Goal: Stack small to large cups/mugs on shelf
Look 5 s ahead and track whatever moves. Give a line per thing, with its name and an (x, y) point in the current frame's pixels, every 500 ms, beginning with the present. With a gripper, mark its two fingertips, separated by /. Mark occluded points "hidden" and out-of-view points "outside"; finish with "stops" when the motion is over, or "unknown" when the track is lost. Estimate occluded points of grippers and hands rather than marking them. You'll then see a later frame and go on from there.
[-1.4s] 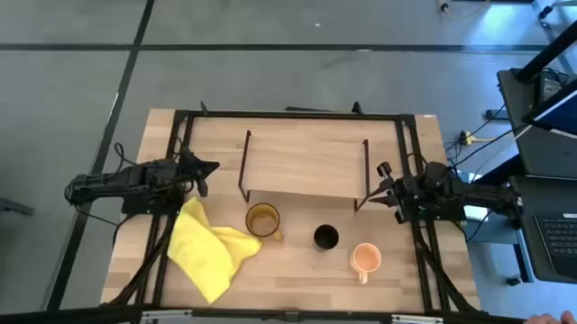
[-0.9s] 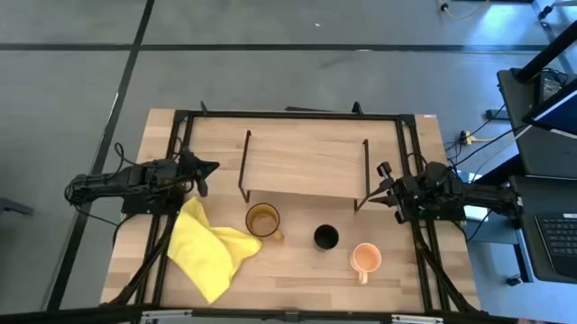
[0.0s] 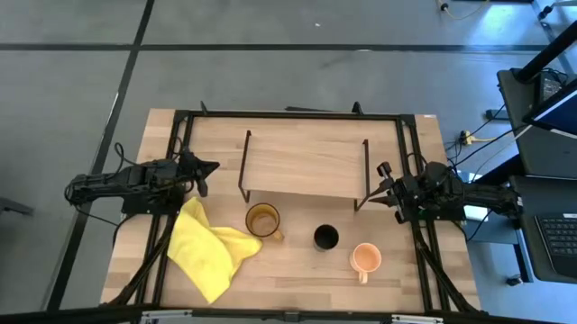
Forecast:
robot's left gripper: (219, 164)/(220, 165) (214, 155)/(215, 156) (215, 148)/(216, 148) (209, 136)/(209, 136) (193, 130)/(193, 130) (223, 167)/(223, 168) (226, 203)/(226, 204) (237, 222)/(235, 227) (247, 233)/(243, 238) (257, 231)/(254, 237) (255, 235)/(251, 240)

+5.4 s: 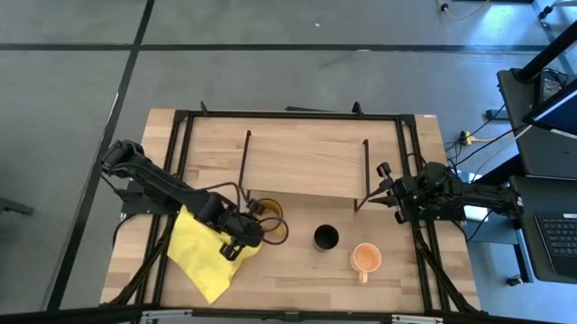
amber glass mug: (268, 219) (268, 216) (268, 214) (266, 212) (265, 210) (264, 210) (261, 212) (268, 206) (283, 188) (297, 169) (299, 164)
robot's left gripper: (259, 232)/(256, 237) (259, 223)/(256, 229) (260, 219)/(257, 224) (259, 222)/(258, 224) (258, 222)/(257, 223) (258, 221)/(258, 222) (255, 229)/(255, 230) (259, 225)/(259, 226) (274, 194)/(274, 195) (287, 173)/(286, 173) (286, 166)/(285, 167)

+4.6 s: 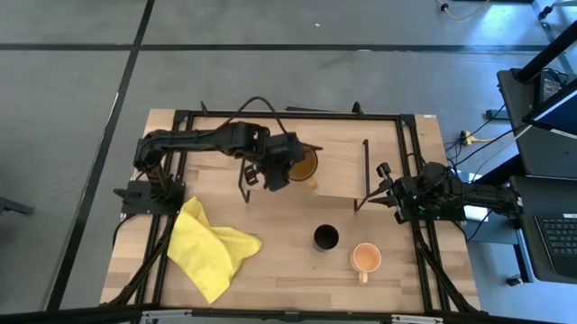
robot's left gripper: (287, 171)/(286, 172) (286, 165)/(285, 166) (282, 168)/(282, 169) (283, 168)/(282, 169) (285, 167)/(284, 168) (284, 168)/(283, 169) (284, 172)/(283, 173) (287, 169)/(284, 172) (288, 168)/(283, 172) (281, 165)/(277, 171) (277, 146)/(276, 152)
robot's right gripper: (368, 201)/(367, 198) (368, 201)/(367, 198) (368, 201)/(367, 198) (368, 201)/(366, 198) (368, 201)/(366, 198) (366, 195)/(365, 191) (366, 195)/(365, 191) (366, 195)/(365, 191) (366, 195)/(365, 191) (376, 177)/(376, 174) (365, 181)/(364, 178)

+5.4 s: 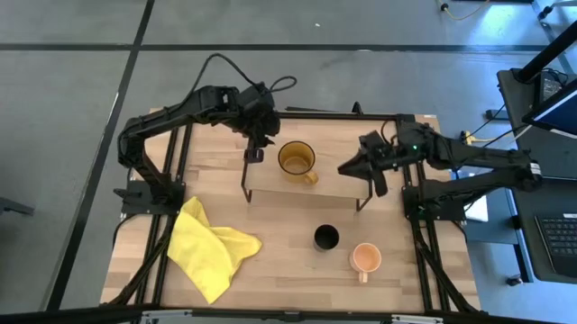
robot's left gripper: (274, 137)/(273, 143) (261, 139)/(261, 145) (269, 151)/(270, 156) (272, 151)/(274, 156) (285, 155)/(286, 160) (288, 146)/(289, 151) (295, 148)/(296, 153) (296, 144)/(297, 149) (295, 145)/(296, 150) (293, 139)/(294, 144) (287, 134)/(288, 138)
robot's right gripper: (338, 172)/(337, 170) (324, 172)/(323, 169) (329, 161)/(330, 159) (319, 169)/(319, 169) (316, 176)/(316, 176) (313, 177)/(313, 177) (313, 180)/(313, 180) (309, 180)/(309, 180) (308, 183)/(309, 182) (310, 188)/(311, 186) (318, 199)/(319, 197)

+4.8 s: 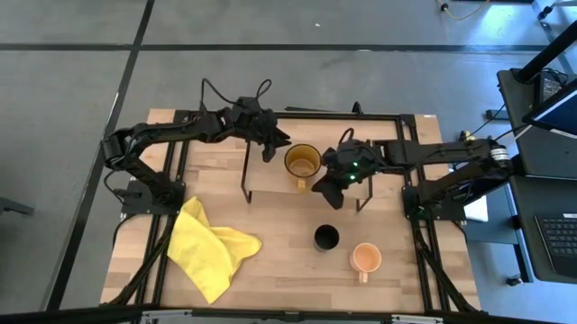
small black cup: (325, 238) (325, 238) (325, 238) (325, 238) (325, 238) (325, 237) (325, 237) (324, 236) (322, 233) (305, 214) (267, 174)
robot's left gripper: (290, 139)/(291, 144) (270, 137)/(271, 142) (235, 172)/(235, 178) (232, 206)/(232, 212) (271, 223)/(268, 230) (304, 241)/(299, 245) (318, 242)/(313, 246) (320, 243)/(315, 247) (318, 242)/(317, 243) (287, 226)/(286, 226) (256, 181)/(256, 181)
robot's right gripper: (313, 191)/(314, 189) (329, 211)/(330, 208) (353, 212)/(355, 208) (351, 219)/(355, 210) (350, 215)/(354, 204) (366, 165)/(370, 158) (376, 153)/(380, 147) (387, 140)/(391, 135) (389, 139)/(393, 134) (388, 142)/(392, 138) (366, 175)/(370, 171)

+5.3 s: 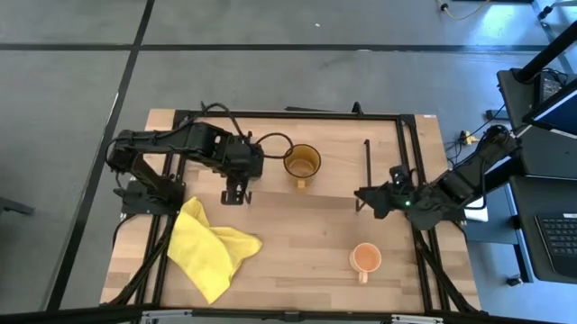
robot's left gripper: (247, 179)/(247, 179) (253, 177)/(253, 177) (255, 171)/(255, 171) (254, 168)/(254, 168) (252, 169)/(252, 169) (258, 167)/(258, 167) (258, 167)/(258, 168) (258, 164)/(258, 166) (258, 166)/(258, 169) (255, 168)/(255, 172) (232, 184)/(231, 188)
robot's right gripper: (355, 193)/(360, 190) (348, 210)/(354, 206) (344, 224)/(350, 219) (342, 221)/(349, 217) (342, 221)/(349, 217) (342, 222)/(349, 217) (343, 222)/(350, 217) (344, 222)/(351, 218) (345, 222)/(353, 217) (351, 214)/(357, 210) (378, 229)/(385, 223)

